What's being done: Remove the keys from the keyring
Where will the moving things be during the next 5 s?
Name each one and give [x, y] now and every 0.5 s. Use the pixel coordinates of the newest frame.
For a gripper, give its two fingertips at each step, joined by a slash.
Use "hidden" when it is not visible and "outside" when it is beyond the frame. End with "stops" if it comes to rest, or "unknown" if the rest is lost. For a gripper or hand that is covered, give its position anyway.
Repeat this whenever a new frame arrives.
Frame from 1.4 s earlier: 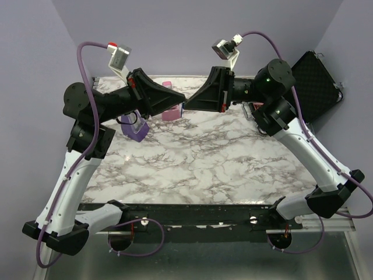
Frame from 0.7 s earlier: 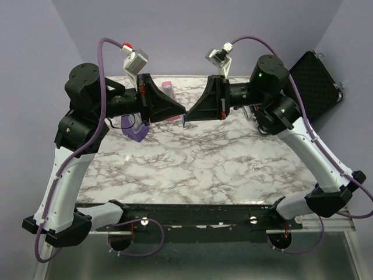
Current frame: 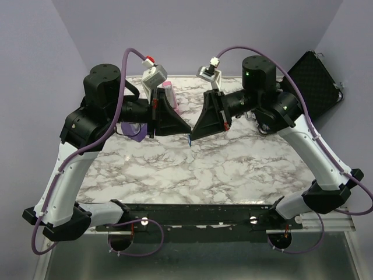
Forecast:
blue key tag: [189, 141] [185, 138] [181, 135] [177, 132] [176, 123] [174, 114] [174, 113] [173, 113] [170, 112] [169, 112] [171, 116]
metal keyring: [190, 133] [186, 131] [182, 128] [178, 126] [178, 116] [177, 106] [177, 105] [175, 104] [173, 103] [172, 103] [174, 107]
robot's left gripper: [192, 130]/[192, 130] [195, 140]/[195, 140] [195, 122]/[197, 129] [169, 95]/[178, 109] [169, 91]/[173, 101] [168, 94]/[168, 100] [170, 93]/[170, 99] [171, 93]/[172, 97] [173, 94]/[173, 96] [173, 94]/[173, 94] [176, 102]/[176, 102]
robot's right gripper: [189, 137]/[189, 137] [189, 148]/[189, 148] [185, 140]/[185, 140] [178, 130]/[178, 130] [176, 116]/[176, 116] [175, 108]/[175, 108] [175, 108]/[175, 108] [175, 107]/[175, 107] [171, 106]/[171, 106] [169, 105]/[169, 105] [171, 111]/[171, 111]

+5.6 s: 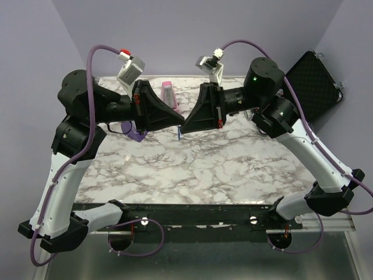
blue key tag: [179, 133] [181, 135] [180, 132] [177, 123] [173, 117] [170, 114] [167, 112] [167, 115] [167, 119] [169, 123] [171, 126]
metal keyring: [181, 125] [182, 127] [181, 125] [178, 116] [175, 109] [173, 105] [170, 103] [169, 106] [170, 110] [171, 114] [173, 117]
robot's left gripper: [187, 121]/[187, 121] [193, 128]/[193, 128] [188, 106]/[190, 115] [168, 101]/[173, 113] [167, 94]/[169, 100] [168, 92]/[169, 96] [170, 92]/[170, 93] [170, 93]/[170, 93] [172, 98]/[172, 98] [178, 108]/[178, 108] [182, 112]/[182, 112]
robot's right gripper: [179, 130]/[179, 130] [185, 138]/[185, 138] [180, 129]/[180, 129] [177, 118]/[177, 118] [174, 112]/[174, 112] [170, 108]/[170, 108] [168, 107]/[168, 107] [166, 107]/[166, 107] [165, 110]/[165, 110] [168, 119]/[168, 119] [171, 123]/[171, 123]

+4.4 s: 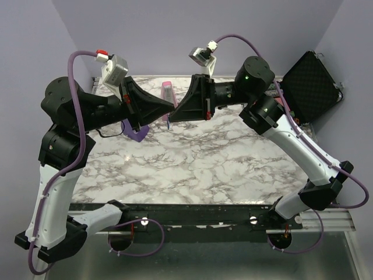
blue key tag: [168, 123] [170, 125] [172, 128] [172, 126] [170, 121] [169, 117] [166, 113] [165, 112] [164, 112] [164, 115] [167, 117]
metal keyring: [171, 114] [173, 117] [175, 120] [175, 118] [173, 114] [171, 109] [169, 105] [167, 103] [166, 102] [167, 107] hidden
robot's left gripper: [177, 107]/[177, 107] [182, 112]/[182, 112] [183, 116]/[183, 116] [182, 115]/[182, 116] [175, 94]/[186, 108] [165, 94]/[172, 104] [167, 93]/[168, 99] [167, 94]/[168, 96] [168, 94]/[168, 94] [170, 101]/[170, 101] [175, 110]/[175, 110]
robot's right gripper: [168, 118]/[168, 118] [171, 122]/[171, 122] [173, 126]/[173, 126] [173, 126]/[173, 126] [174, 122]/[174, 122] [169, 112]/[169, 112] [167, 109]/[167, 109] [165, 108]/[165, 108] [164, 107]/[164, 107] [164, 111]/[164, 111] [168, 117]/[168, 117]

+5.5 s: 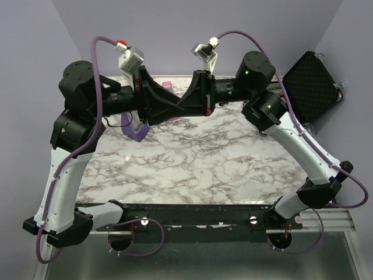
blue key tag: hidden [166, 110] [166, 108] [165, 104] [164, 100] [163, 97] [163, 98] [165, 102] [167, 110] [168, 112] [168, 113]
robot's left gripper: [181, 99]/[184, 109] [166, 91]/[171, 97] [166, 93]/[168, 97] [163, 97]/[166, 103] [164, 99]/[167, 104] [166, 98]/[167, 98] [166, 100]/[166, 100] [165, 98]/[168, 101] [165, 95]/[166, 97] [168, 96]/[169, 97] [169, 98]/[170, 98]
robot's right gripper: [169, 113]/[169, 113] [166, 107]/[166, 107] [166, 105]/[166, 105] [165, 101]/[165, 101] [164, 100]/[164, 100] [162, 100]/[162, 100] [163, 103]/[163, 103] [165, 107]/[165, 107] [168, 108]/[168, 108] stops

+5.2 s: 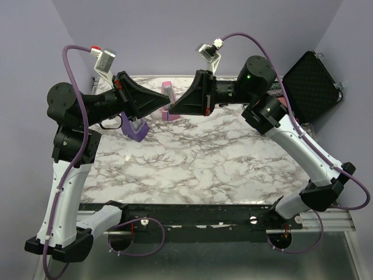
blue key tag: [168, 114] [168, 114] [168, 115] [168, 115] [167, 115] [167, 117] [167, 121] [169, 125] [172, 127] [175, 127] [178, 125]
metal keyring: [171, 105] [171, 105] [171, 107] [172, 108] [171, 108] [172, 110] [173, 116] [174, 121] [177, 122] [179, 123] [181, 121]
silver key: hidden hidden hidden [179, 114] [178, 116] [179, 118] [180, 123] [183, 128] [185, 129] [187, 129] [188, 127]
robot's left gripper: [170, 99]/[170, 99] [171, 100]/[171, 100] [171, 101]/[171, 101] [170, 100]/[170, 100] [169, 100]/[169, 100] [170, 102]/[170, 102] [173, 111]/[173, 111] [177, 116]/[177, 116] [179, 117]/[179, 117] [182, 112]/[184, 118] [169, 94]/[176, 105]
robot's right gripper: [168, 110]/[168, 110] [169, 111]/[169, 111] [169, 113]/[169, 112] [171, 114]/[170, 113] [171, 113]/[171, 113] [171, 114]/[171, 114] [172, 120]/[172, 120] [175, 125]/[175, 125] [178, 126]/[178, 126] [180, 126]/[180, 126] [182, 125]/[182, 125]

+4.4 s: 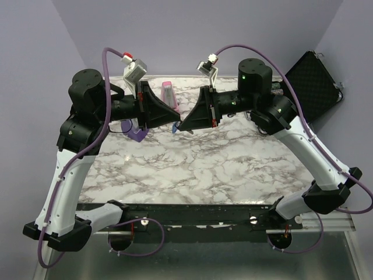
robot's left gripper: [181, 117]/[181, 117] [172, 97]/[178, 108] [171, 101]/[175, 108] [174, 104]/[175, 109] [179, 107]/[179, 110] [181, 108]/[181, 109] [182, 111]/[182, 111] [181, 112]/[181, 112] [181, 114]/[181, 114] [181, 117]/[181, 117] [179, 116]/[179, 116]

